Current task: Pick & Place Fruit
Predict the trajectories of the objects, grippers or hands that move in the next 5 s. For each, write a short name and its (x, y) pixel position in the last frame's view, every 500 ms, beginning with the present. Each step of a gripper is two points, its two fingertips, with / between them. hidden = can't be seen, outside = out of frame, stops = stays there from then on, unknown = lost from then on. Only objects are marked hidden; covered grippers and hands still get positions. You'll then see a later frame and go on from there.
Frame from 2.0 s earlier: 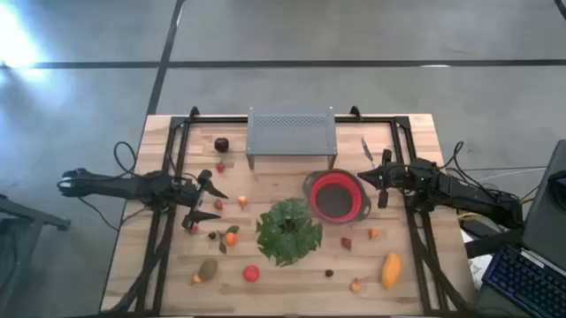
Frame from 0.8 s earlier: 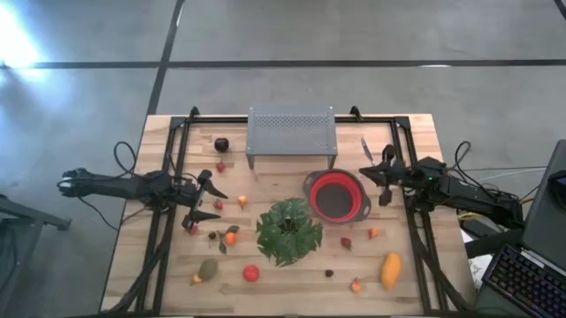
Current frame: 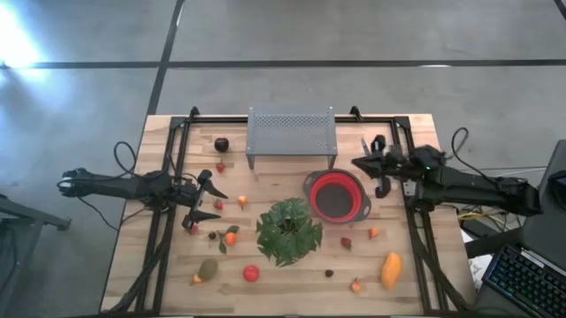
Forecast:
red and gray colander: (337, 196) (337, 196) (337, 196) (337, 196) (337, 196) (337, 196) (337, 196) (341, 202) (339, 199) (333, 176) (323, 147)
robot's right gripper: (350, 161)/(350, 161) (359, 160)/(360, 159) (362, 166)/(369, 160) (358, 172)/(367, 165) (355, 181)/(363, 173) (354, 186)/(361, 179) (354, 187)/(358, 183) (355, 187)/(355, 187) (353, 180)/(353, 179) (347, 158)/(347, 158) (340, 129)/(340, 129)

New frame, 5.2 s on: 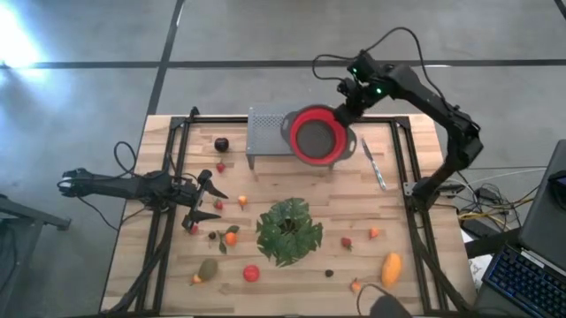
red and gray colander: (318, 135) (316, 129) (314, 122) (312, 118) stops
robot's right gripper: (334, 120)/(334, 120) (326, 110)/(326, 110) (329, 108)/(329, 107) (328, 107)/(329, 107) (327, 106)/(331, 105) (336, 97)/(342, 94) (358, 95)/(364, 91) (379, 138)/(387, 133) (390, 162)/(397, 158) (384, 169)/(391, 165) (378, 169)/(387, 166)

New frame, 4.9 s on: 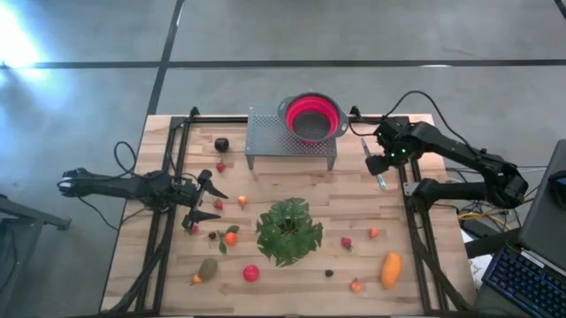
silver table knife: (373, 163) (373, 163) (373, 163) (373, 163) (373, 162) (374, 160) (374, 154) (374, 134) (374, 122) (373, 111) (362, 113)
robot's right gripper: (378, 169)/(387, 166) (379, 174)/(388, 172) (376, 180)/(385, 178) (377, 183)/(384, 181) (380, 183)/(383, 182) (380, 181)/(382, 181) (378, 175)/(380, 174) (375, 159)/(377, 159) (369, 134)/(371, 134) (364, 127)/(364, 125) (360, 130)/(361, 128)

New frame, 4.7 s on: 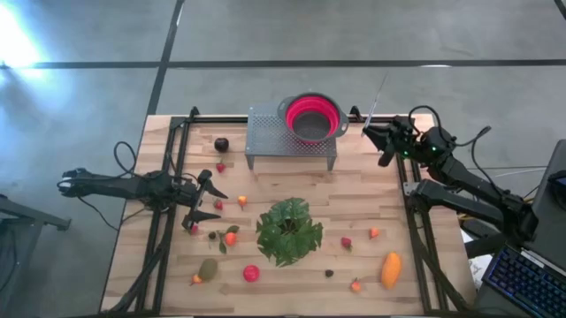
silver table knife: (373, 106) (354, 118) (335, 130) (325, 143) (323, 153) (317, 160) (314, 161) (311, 162) stops
robot's left gripper: (230, 200)/(223, 218) (230, 200)/(223, 218) (230, 200)/(223, 218) (230, 200)/(223, 218) (225, 190)/(218, 210) (222, 184)/(215, 204) (231, 184)/(227, 205) (270, 177)/(268, 198) (301, 167)/(301, 188) (313, 167)/(311, 188) (314, 164)/(312, 186)
robot's right gripper: (363, 128)/(363, 126) (354, 132)/(354, 130) (332, 155)/(332, 152) (332, 171)/(332, 169) (331, 177)/(332, 175) (321, 178)/(322, 176) (317, 177)/(318, 175) (316, 178)/(316, 176) stops

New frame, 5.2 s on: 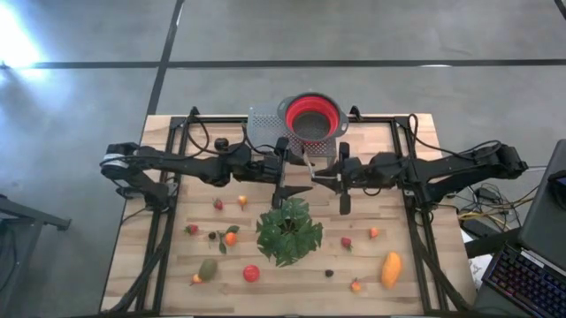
silver table knife: (308, 162) (308, 160) (308, 160) (304, 154) (286, 118) (265, 80) (261, 87) (262, 106) (263, 119) stops
robot's left gripper: (314, 164)/(312, 186) (314, 168)/(313, 180) (313, 172)/(313, 174) (311, 167)/(311, 170) (279, 124)/(280, 126) (250, 101)/(252, 101) (256, 109)/(258, 109) (261, 124)/(262, 124) (260, 133)/(262, 133) stops
robot's right gripper: (311, 178)/(311, 175) (311, 175)/(311, 172) (311, 176)/(311, 173) (313, 178)/(313, 170) (341, 151)/(348, 141) (374, 123)/(382, 116) (395, 102)/(405, 95) stops

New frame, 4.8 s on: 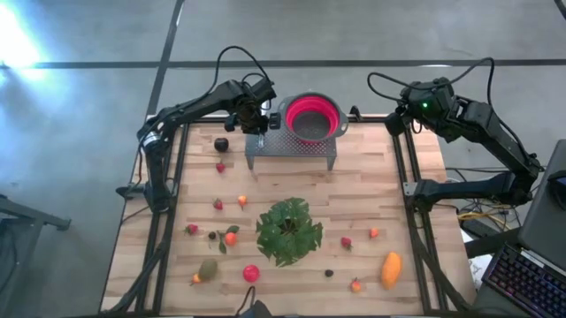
robot's left gripper: (258, 134)/(263, 134) (258, 129)/(267, 129) (234, 111)/(243, 115) (246, 112)/(252, 120) (252, 144)/(253, 154) (246, 154)/(246, 164) stops
robot's right gripper: (397, 101)/(405, 95) (396, 103)/(404, 97) (384, 119)/(392, 111) (371, 151)/(376, 144) (370, 187)/(375, 178) (373, 209)/(380, 202) (372, 225)/(382, 218) (366, 233)/(377, 224) (366, 237)/(378, 230) stops

